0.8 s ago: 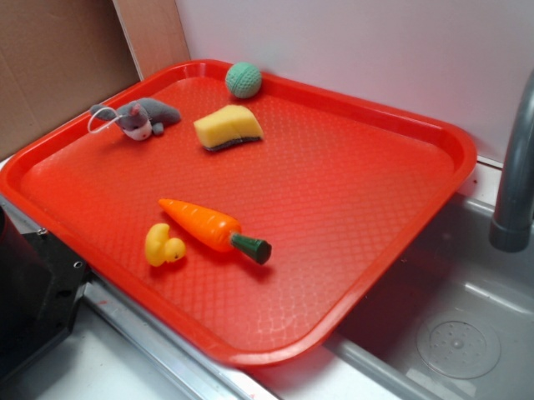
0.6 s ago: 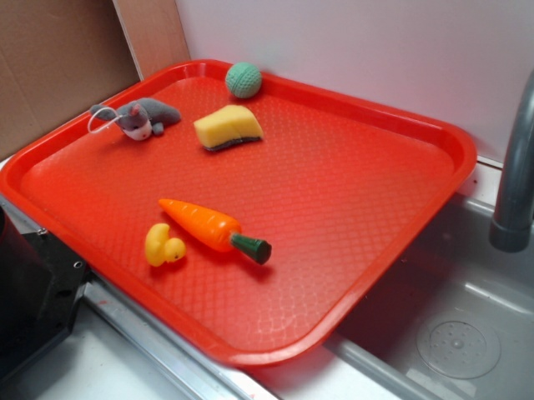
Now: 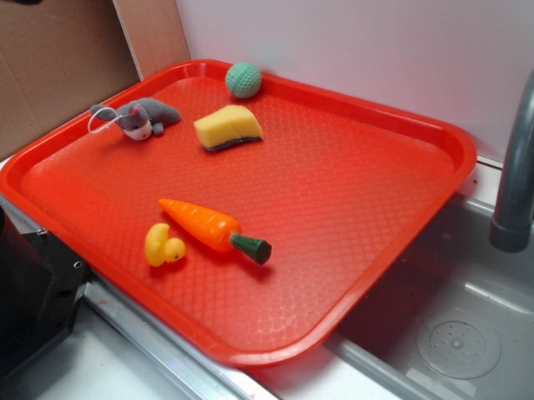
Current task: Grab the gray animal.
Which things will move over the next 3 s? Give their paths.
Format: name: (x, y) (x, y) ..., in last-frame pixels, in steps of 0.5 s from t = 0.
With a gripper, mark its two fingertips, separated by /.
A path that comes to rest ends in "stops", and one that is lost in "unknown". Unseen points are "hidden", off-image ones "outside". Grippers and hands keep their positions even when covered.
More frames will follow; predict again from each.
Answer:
gray plush animal: (139, 118) (139, 118) (139, 118) (139, 119) (140, 124) (130, 100) (111, 50)
robot's right gripper: outside outside (54, 38)/(114, 18) (108, 88)/(164, 77) (127, 125)/(178, 122) (129, 120)/(168, 117) (113, 50)/(157, 45)

